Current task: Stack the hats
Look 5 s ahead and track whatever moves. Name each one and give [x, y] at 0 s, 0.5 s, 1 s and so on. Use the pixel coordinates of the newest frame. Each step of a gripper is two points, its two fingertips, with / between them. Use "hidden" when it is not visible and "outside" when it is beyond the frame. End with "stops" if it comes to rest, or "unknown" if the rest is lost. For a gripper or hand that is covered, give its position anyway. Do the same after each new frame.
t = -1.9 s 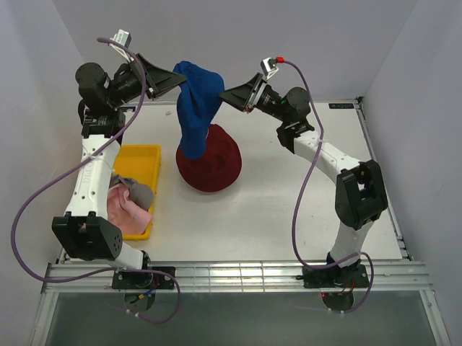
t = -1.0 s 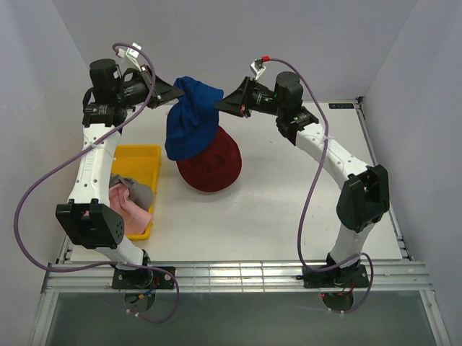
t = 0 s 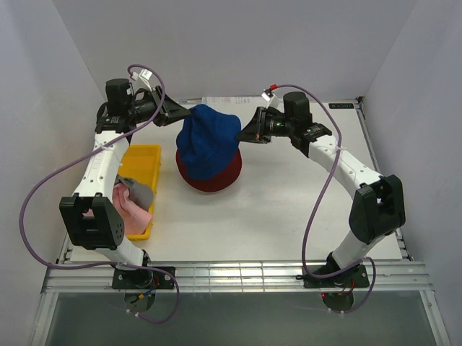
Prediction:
blue bucket hat: [208, 141] [209, 146] [208, 149] [208, 150] [208, 150] [208, 150] [209, 151] [209, 150] [209, 150] [209, 152] [208, 155]
robot's left gripper: [189, 114]/[191, 112] [183, 115]/[190, 109] [174, 128]/[182, 122] [177, 147]/[185, 140] [173, 150]/[181, 142] [177, 160]/[183, 150] [178, 161]/[183, 151] [178, 157]/[182, 149] [178, 154]/[179, 153] [178, 154]/[178, 154] [177, 160]/[177, 160]
robot's right gripper: [235, 138]/[235, 138] [239, 145]/[239, 145] [238, 149]/[238, 149] [237, 147]/[237, 147] [237, 147]/[237, 147] [237, 147]/[237, 147] [237, 147]/[237, 147] [237, 147]/[237, 147] [237, 147]/[237, 147] [238, 151]/[238, 151] [239, 156]/[239, 156]

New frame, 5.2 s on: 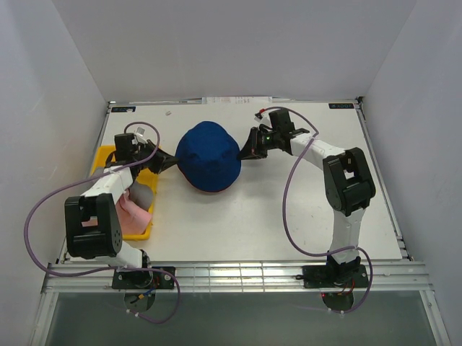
grey bucket hat: [124, 191] [124, 191] [124, 191] [124, 191] [124, 191] [124, 191] [128, 169] [131, 135] [160, 109] [177, 111] [180, 117]
pink bucket hat: [114, 211] [114, 211] [114, 211] [114, 211] [114, 211] [114, 211] [116, 206] [116, 200] stops
robot's left gripper: [178, 160]/[178, 160] [177, 161]/[177, 161] [168, 163]/[174, 156] [144, 151]/[152, 144] [109, 177]/[119, 165] [112, 180]/[117, 175] [116, 154]/[116, 154] [115, 116]/[115, 116] [140, 87]/[140, 87] [163, 87]/[163, 87] [167, 94]/[167, 94]
robot's right gripper: [238, 158]/[238, 158] [238, 156]/[239, 156] [237, 152]/[244, 155] [245, 145]/[256, 148] [246, 163]/[256, 165] [246, 166]/[255, 167] [246, 162]/[255, 163] [243, 144]/[253, 146] [229, 115]/[238, 119] [195, 115]/[203, 120] [194, 113]/[198, 117]

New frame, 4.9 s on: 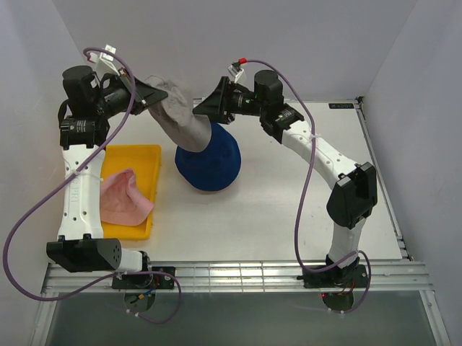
grey bucket hat: [180, 115] [182, 123] [189, 125] [199, 132] [206, 145] stops
robot's left gripper: [167, 93]/[167, 93] [169, 101]/[169, 101] [172, 106]/[172, 106] [186, 113]/[186, 113] [183, 119]/[190, 114] [171, 133]/[178, 127] [174, 163]/[180, 154] [180, 164]/[184, 155] [179, 159]/[181, 153] stops
robot's right gripper: [193, 110]/[199, 117] [198, 119]/[199, 120] [208, 120]/[209, 120] [222, 130]/[222, 130] [233, 139]/[233, 139] [235, 142]/[235, 142] stops

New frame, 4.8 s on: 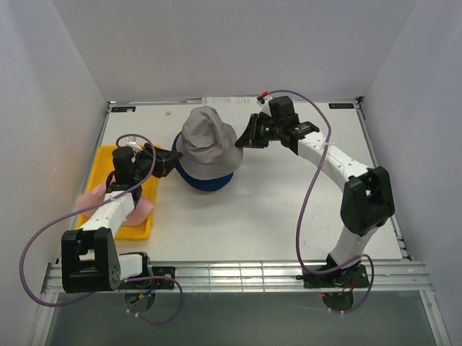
robot's left gripper: [180, 159]/[181, 153] [181, 158]/[182, 155] [181, 158]/[181, 158] [179, 163]/[179, 163] [178, 164]/[178, 164] [179, 170]/[179, 170] [174, 177]/[178, 172] [166, 142]/[170, 136] [174, 146]/[178, 139] [178, 146]/[178, 146] [178, 153]/[178, 153]

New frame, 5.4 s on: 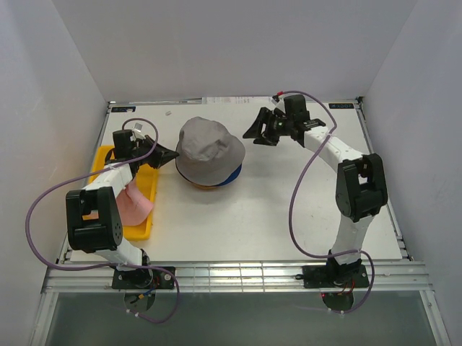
robot's left gripper: [177, 154]/[177, 154] [176, 155]/[176, 155] [176, 155]/[176, 155] [176, 155]/[176, 155] [176, 157]/[176, 157] [179, 159]/[179, 159] [178, 160]/[180, 158] [172, 160]/[179, 152] [170, 156]/[176, 148] [174, 170]/[179, 161] [175, 167]/[180, 158]
robot's right gripper: [243, 137]/[253, 142] [238, 137]/[246, 145] [237, 141]/[244, 148] [236, 143]/[240, 148] [238, 150]/[238, 150] [238, 151]/[238, 151] [240, 151]/[241, 151] [243, 159]/[243, 159] [233, 167]/[237, 168] [241, 155]/[250, 159] [241, 143]/[250, 149]

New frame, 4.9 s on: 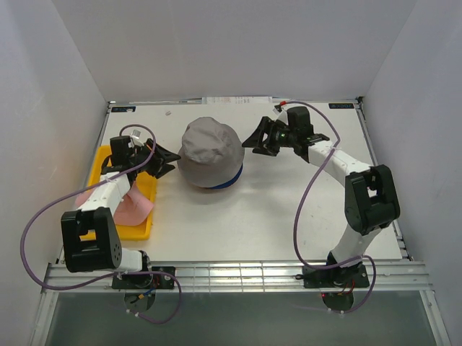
robot's left gripper: [174, 166]/[180, 157] [177, 165]/[180, 157] [180, 162]/[180, 162] [180, 161]/[180, 161] [179, 158]/[179, 158] [180, 158]/[180, 158] [180, 160]/[180, 159] [169, 147]/[175, 139] [127, 149]/[137, 140] [115, 180]/[128, 168] [127, 186]/[138, 176]
robot's right gripper: [242, 145]/[252, 151] [237, 141]/[242, 147] [240, 147]/[240, 147] [241, 152]/[241, 152] [242, 156]/[242, 156] [240, 157]/[240, 157] [242, 160]/[245, 162] [244, 153]/[254, 157] [250, 164]/[261, 168] [242, 175]/[252, 178] [243, 175]/[252, 177]

